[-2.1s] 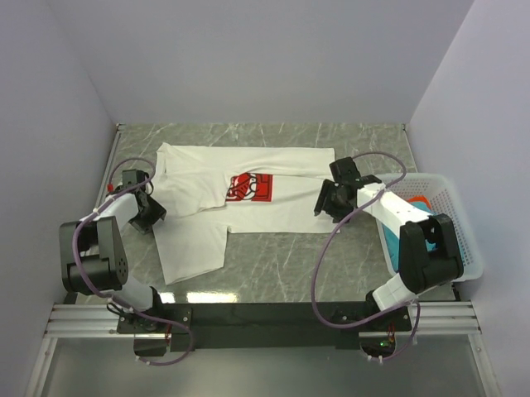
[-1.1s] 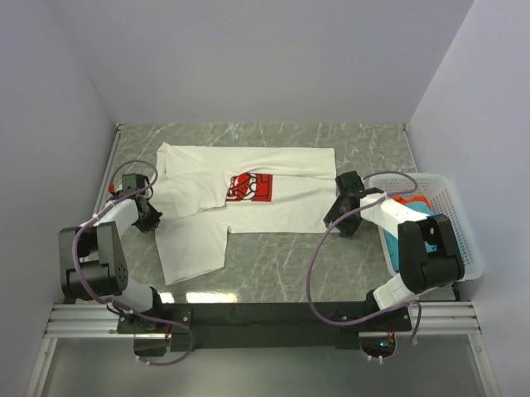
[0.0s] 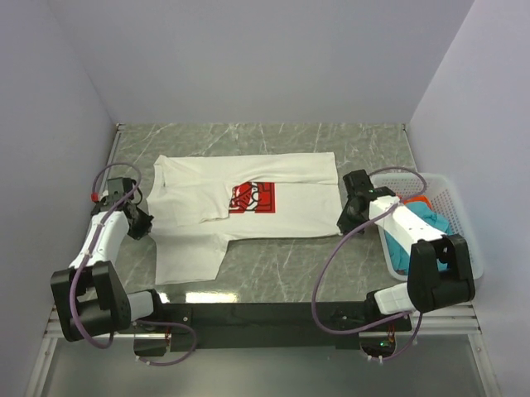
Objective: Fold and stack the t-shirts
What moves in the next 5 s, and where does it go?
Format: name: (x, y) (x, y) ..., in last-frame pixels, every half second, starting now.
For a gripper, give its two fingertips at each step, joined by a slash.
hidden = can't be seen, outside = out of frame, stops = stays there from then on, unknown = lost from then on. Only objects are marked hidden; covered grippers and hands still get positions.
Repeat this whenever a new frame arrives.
white t-shirt with red print: (234, 206) (234, 200) (236, 194) (237, 191) (237, 191) (237, 191) (237, 191) (239, 189) (241, 188) (243, 186) (245, 184)
robot's left gripper: (147, 231)/(147, 231) (147, 214)/(147, 214) (151, 202)/(151, 202) (156, 200)/(156, 200) (157, 200)/(159, 198) (152, 206)/(173, 189) (158, 248)/(175, 233) (166, 245)/(174, 238) (173, 224)/(173, 224) (186, 181)/(186, 181) (194, 161)/(194, 161)
robot's right gripper: (344, 232)/(344, 232) (342, 208)/(342, 208) (340, 195)/(340, 195) (340, 198)/(340, 198) (337, 194)/(339, 195) (324, 186)/(342, 193) (249, 220)/(264, 221) (218, 235)/(232, 237) (226, 235)/(239, 236) (271, 219)/(286, 220) (285, 220)/(300, 222)

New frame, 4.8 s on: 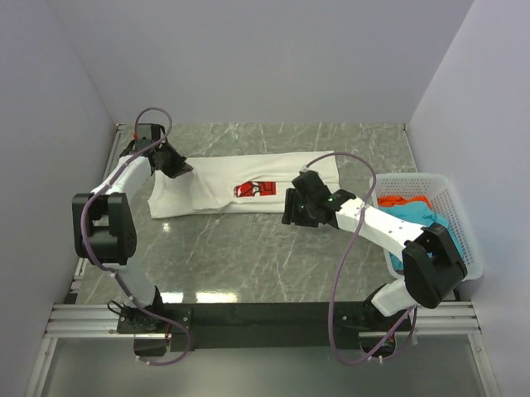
white t-shirt with red print: (245, 184) (245, 184) (245, 184) (245, 184) (245, 184) (245, 184) (245, 184) (245, 184) (245, 184) (239, 188) (236, 190)
robot's left gripper: (192, 168)/(192, 168) (202, 159)/(202, 159) (202, 157)/(202, 157) (193, 165)/(193, 165) (192, 156)/(192, 156) (181, 164)/(190, 149) (168, 188)/(171, 185) (163, 209)/(164, 208) (162, 211)/(164, 210) (152, 218)/(152, 217) (149, 220)/(150, 219)
robot's right gripper: (283, 221)/(298, 223) (287, 219)/(302, 221) (290, 217)/(305, 219) (293, 220)/(308, 222) (297, 217)/(312, 220) (293, 206)/(308, 207) (300, 204)/(308, 205) (298, 199)/(302, 201) (308, 177)/(312, 179) (301, 189)/(309, 194) (323, 206)/(329, 210)

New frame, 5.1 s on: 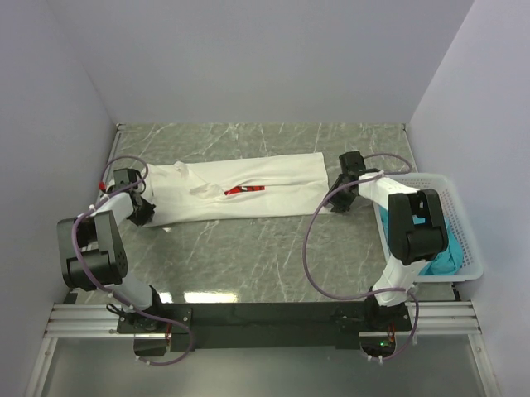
white t-shirt with red print: (236, 190) (234, 191) (234, 191) (234, 191) (234, 192) (232, 199) (230, 207) stops
robot's left gripper: (149, 220)/(149, 219) (139, 224)/(148, 215) (192, 197)/(196, 195) (211, 214)/(211, 214) (212, 218)/(212, 218) (198, 230)/(209, 223) (178, 209)/(193, 197) (182, 218)/(193, 209) (188, 212)/(188, 212) (197, 185)/(197, 185) (205, 180)/(205, 180)
robot's right gripper: (326, 206)/(332, 210) (327, 203)/(333, 207) (251, 178)/(256, 179) (225, 205)/(228, 205) (244, 187)/(247, 189) (261, 186)/(270, 187) (274, 203)/(286, 203) (276, 209)/(289, 209) (278, 213)/(290, 212) stops

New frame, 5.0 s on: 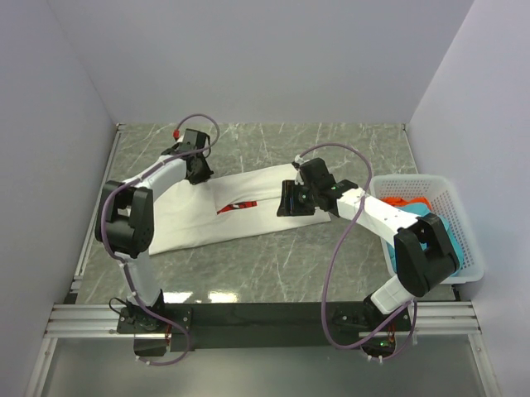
robot's left gripper: (206, 180)/(206, 180) (198, 179)/(212, 173) (161, 230)/(169, 223) (157, 237)/(164, 228) (146, 193)/(163, 181) (164, 174)/(178, 170) (174, 180)/(183, 178) (179, 178)/(179, 178) (178, 172)/(178, 172) (175, 194)/(175, 194) (171, 206)/(171, 206)
robot's right gripper: (278, 214)/(290, 213) (280, 213)/(291, 213) (300, 194)/(308, 197) (306, 189)/(313, 194) (306, 186)/(314, 190) (279, 205)/(290, 206) (280, 214)/(290, 214) (280, 214)/(290, 215) (282, 216)/(292, 216) (284, 218)/(294, 219) (285, 219)/(295, 220)

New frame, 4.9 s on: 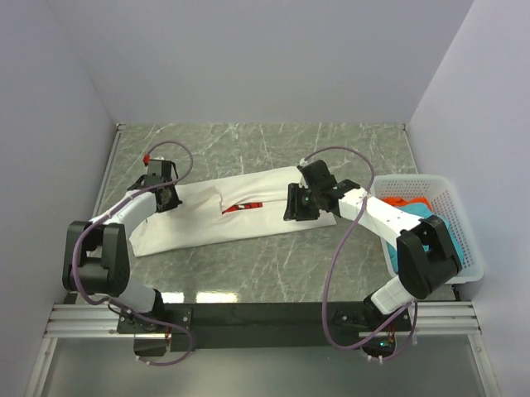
robot's left gripper: (172, 205)/(172, 205) (168, 210)/(169, 210) (161, 223)/(178, 215) (185, 189)/(207, 181) (207, 185)/(219, 181) (209, 193)/(214, 192) (208, 208)/(209, 208) (179, 217)/(198, 201) (163, 228)/(176, 211) (160, 231)/(173, 215) (160, 233)/(172, 218)
robot's right gripper: (285, 218)/(295, 219) (286, 221)/(296, 221) (285, 220)/(295, 220) (285, 220)/(295, 220) (288, 224)/(298, 224) (289, 227)/(300, 227) (287, 223)/(297, 223) (251, 203)/(260, 201) (217, 193)/(222, 190) (205, 193)/(210, 191) (205, 195)/(207, 194)

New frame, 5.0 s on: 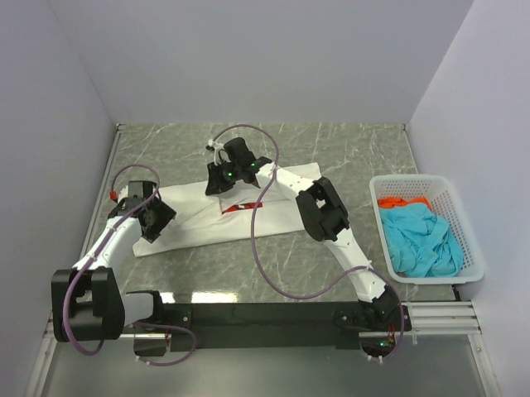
robot's left gripper: (160, 233)/(172, 218) (157, 234)/(168, 220) (155, 235)/(166, 220) (158, 232)/(166, 221) (164, 220)/(170, 213) (168, 223)/(172, 219) (173, 213)/(178, 208) (185, 229)/(189, 226) (182, 231)/(184, 229) (173, 235)/(179, 228) (172, 226)/(186, 213)
robot's right gripper: (205, 195)/(206, 194) (209, 203)/(209, 203) (206, 193)/(206, 193) (215, 212)/(215, 212) (222, 206)/(222, 206) (224, 204)/(224, 204) (211, 189)/(214, 186) (201, 197)/(205, 195) (213, 218)/(216, 216) (225, 212)/(229, 210) (266, 210)/(272, 208)

